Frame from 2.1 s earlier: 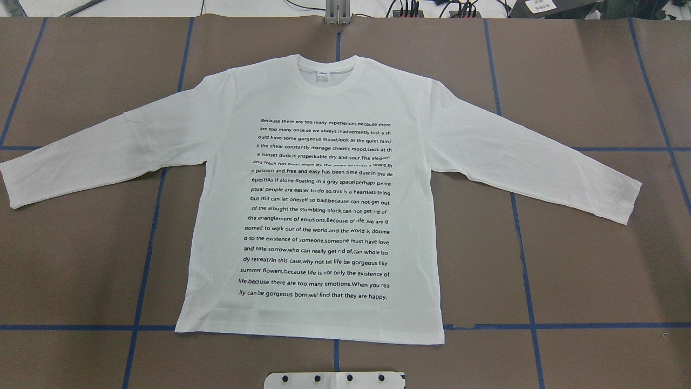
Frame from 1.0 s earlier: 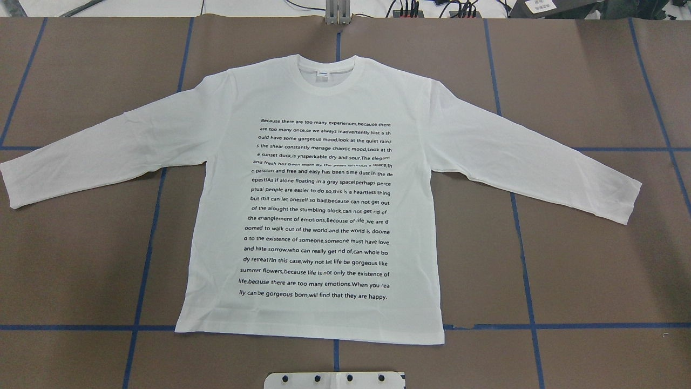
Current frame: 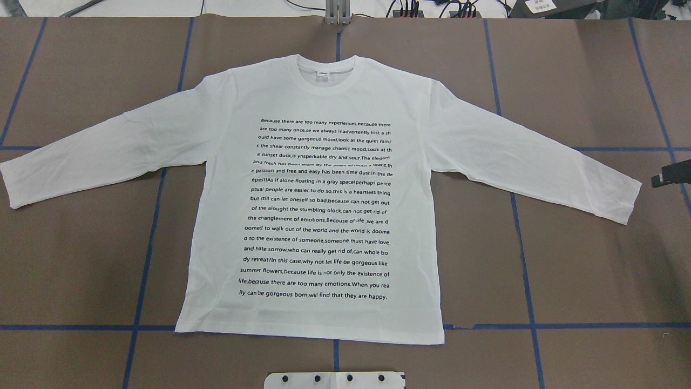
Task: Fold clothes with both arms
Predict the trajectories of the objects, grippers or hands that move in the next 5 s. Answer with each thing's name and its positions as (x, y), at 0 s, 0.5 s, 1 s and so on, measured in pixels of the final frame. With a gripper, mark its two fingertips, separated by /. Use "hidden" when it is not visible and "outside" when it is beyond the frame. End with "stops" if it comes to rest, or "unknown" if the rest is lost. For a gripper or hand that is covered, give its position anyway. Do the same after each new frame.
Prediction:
white long-sleeve shirt: (320, 192) (320, 192) (320, 192) (320, 192) (320, 192) (320, 192) (319, 191) (313, 190) (307, 190) (300, 193) (294, 196)
robot's right gripper: (651, 184)/(689, 188) (613, 194)/(650, 198) (617, 204)/(649, 207) (617, 207)/(639, 210) (620, 209)/(637, 211) (623, 206)/(624, 206) (625, 187)/(626, 187) (601, 149)/(601, 149) (512, 79)/(513, 79) (410, 30)/(411, 31) (323, 79)/(324, 79)

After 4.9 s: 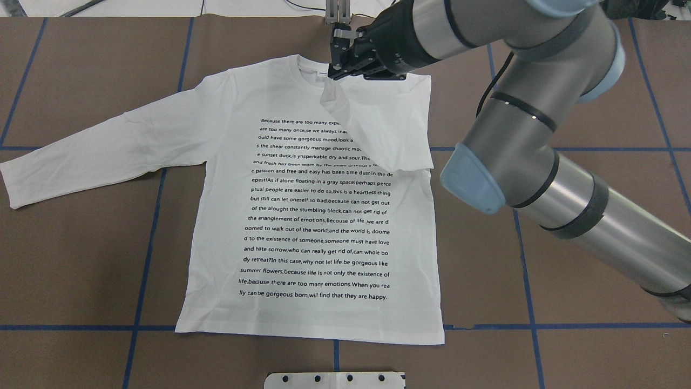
robot's right gripper: (331, 71)/(332, 71) (280, 104)/(281, 104) (266, 141)/(266, 141) (246, 163)/(247, 163) (246, 189)/(246, 189) (238, 193)/(244, 193) (208, 198)/(248, 194) (234, 186)/(276, 185) (249, 184)/(285, 184) (263, 186)/(278, 186) (267, 186)/(268, 186)

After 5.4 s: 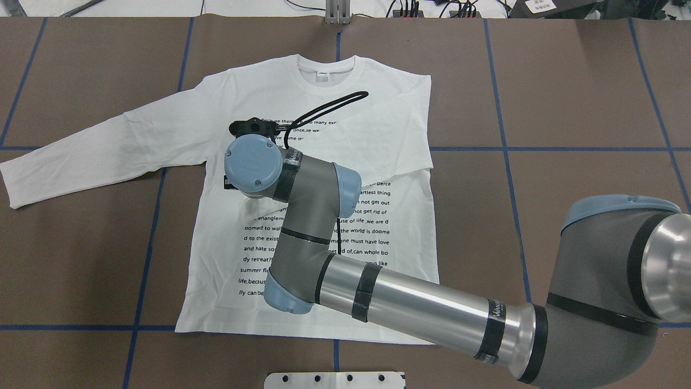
robot's left gripper: outside outside outside outside outside outside outside outside outside outside outside/(24, 163)
robot's right gripper: (258, 186)/(258, 186) (251, 185)/(251, 185) (245, 186)/(268, 189) (225, 184)/(260, 193) (230, 188)/(264, 197) (221, 184)/(255, 193) (195, 173)/(232, 182) (181, 168)/(224, 178) (195, 150)/(242, 160) (256, 125)/(304, 133) (311, 120)/(359, 125)

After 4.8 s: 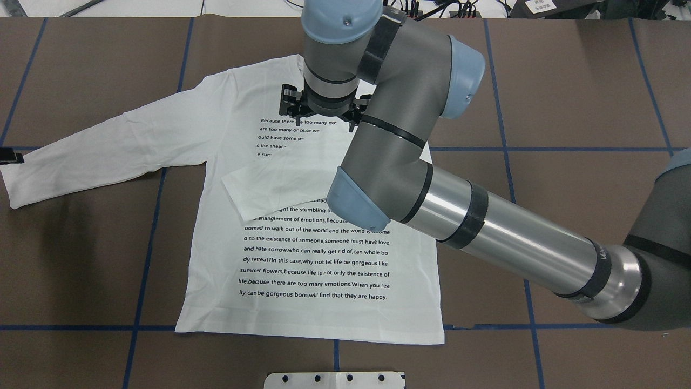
robot's left gripper: outside/(17, 159) outside/(22, 166) outside/(17, 167) outside/(16, 168) outside/(15, 168) outside/(15, 171) outside/(16, 173) (3, 176)/(12, 173) (10, 173)/(10, 173) (25, 164)/(26, 164) (60, 135)/(60, 135)
robot's right gripper: (298, 122)/(346, 127) (314, 120)/(362, 124) (315, 120)/(363, 124) (315, 121)/(363, 125) (316, 124)/(364, 128) (316, 125)/(363, 129) (316, 126)/(364, 129) (317, 126)/(364, 130) (322, 128)/(369, 132) (341, 128)/(388, 132) (399, 122)/(445, 124)

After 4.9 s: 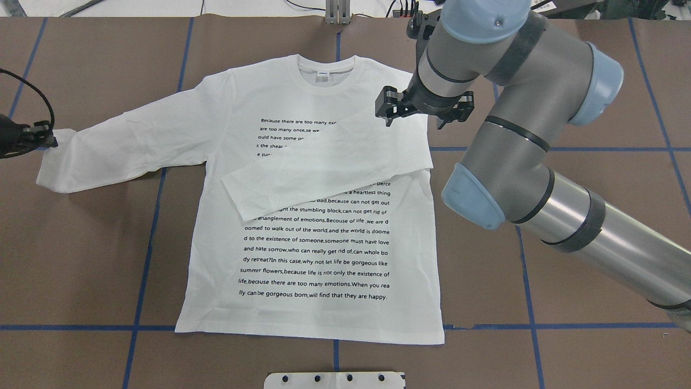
white long-sleeve shirt: (297, 196) (302, 196) (307, 197) (312, 199) (317, 200) stops
robot's left gripper: (54, 141)/(54, 141) (109, 88)/(110, 88) (159, 54)/(159, 54) (211, 24)/(211, 23) (235, 18)/(236, 17) (298, 42)/(298, 41) (341, 68)/(342, 68) (377, 109)/(378, 109) (395, 143)/(395, 142) (402, 162)/(403, 162) (416, 166)/(426, 157)
robot's right gripper: (390, 122)/(437, 125) (454, 133)/(500, 132) (494, 157)/(540, 154) (503, 164)/(549, 160) (504, 164)/(549, 161) (503, 164)/(548, 160) (503, 163)/(549, 160) (515, 167)/(561, 164) (526, 174)/(571, 171) stops

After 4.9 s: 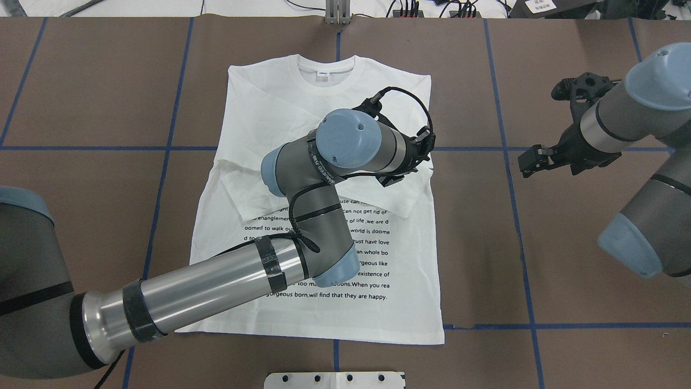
robot's left gripper: (416, 166)/(424, 159) (390, 176)/(422, 150) (317, 186)/(356, 170) (249, 198)/(292, 189) (212, 211)/(254, 206) (202, 216)/(244, 212) stops
robot's right gripper: (525, 173)/(570, 171) (518, 170)/(563, 169) (479, 190)/(522, 194) (446, 227)/(489, 233) (434, 252)/(478, 256) (416, 307)/(459, 311) (416, 335)/(454, 338) (420, 328)/(455, 331) (424, 329)/(452, 332) (431, 332)/(442, 333) (432, 331)/(434, 331)

